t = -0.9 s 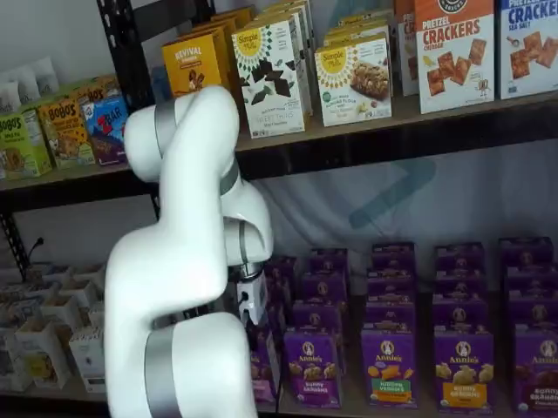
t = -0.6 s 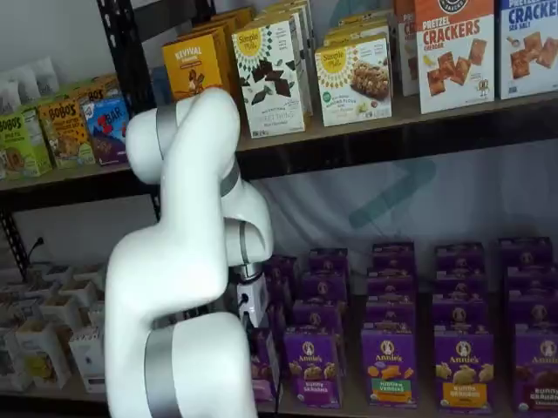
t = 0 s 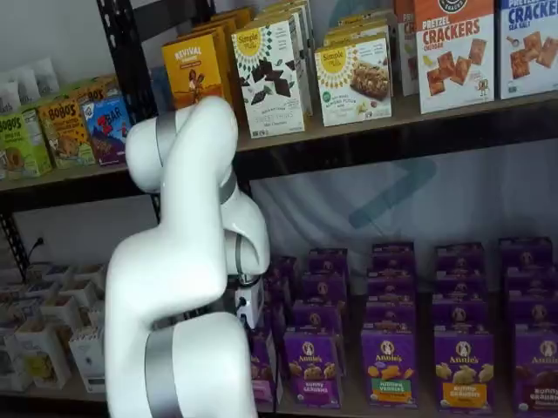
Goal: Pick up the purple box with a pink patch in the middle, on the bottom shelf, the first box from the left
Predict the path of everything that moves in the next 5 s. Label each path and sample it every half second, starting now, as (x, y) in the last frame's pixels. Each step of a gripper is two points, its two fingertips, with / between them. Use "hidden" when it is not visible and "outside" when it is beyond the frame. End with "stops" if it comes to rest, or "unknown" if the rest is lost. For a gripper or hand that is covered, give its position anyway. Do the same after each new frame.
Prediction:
gripper: (249, 349)/(258, 323) (250, 350)/(260, 323) (253, 358)/(262, 332) (252, 363)/(260, 337) (251, 362)/(259, 337) (252, 361)/(259, 340) (252, 361)/(258, 340) (251, 363)/(258, 341) (251, 363)/(258, 342) (253, 362)/(258, 345) (254, 362)/(258, 347)

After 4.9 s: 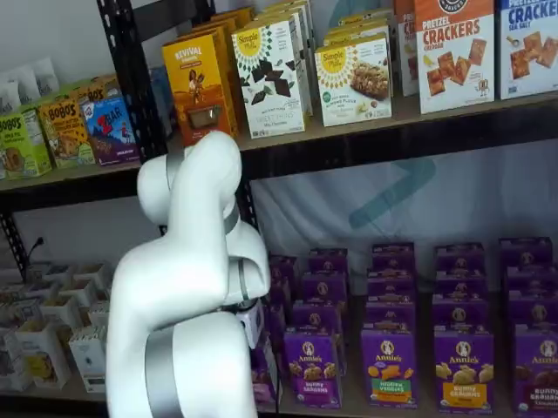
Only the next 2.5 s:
purple box with pink patch: (249, 365) (249, 365) (249, 365) (248, 370) (242, 380) (243, 381)
gripper: (253, 362)/(258, 346) (254, 361)/(258, 349) (255, 360)/(258, 351) (253, 362)/(256, 353) (247, 365)/(250, 356) (246, 362)/(250, 352)

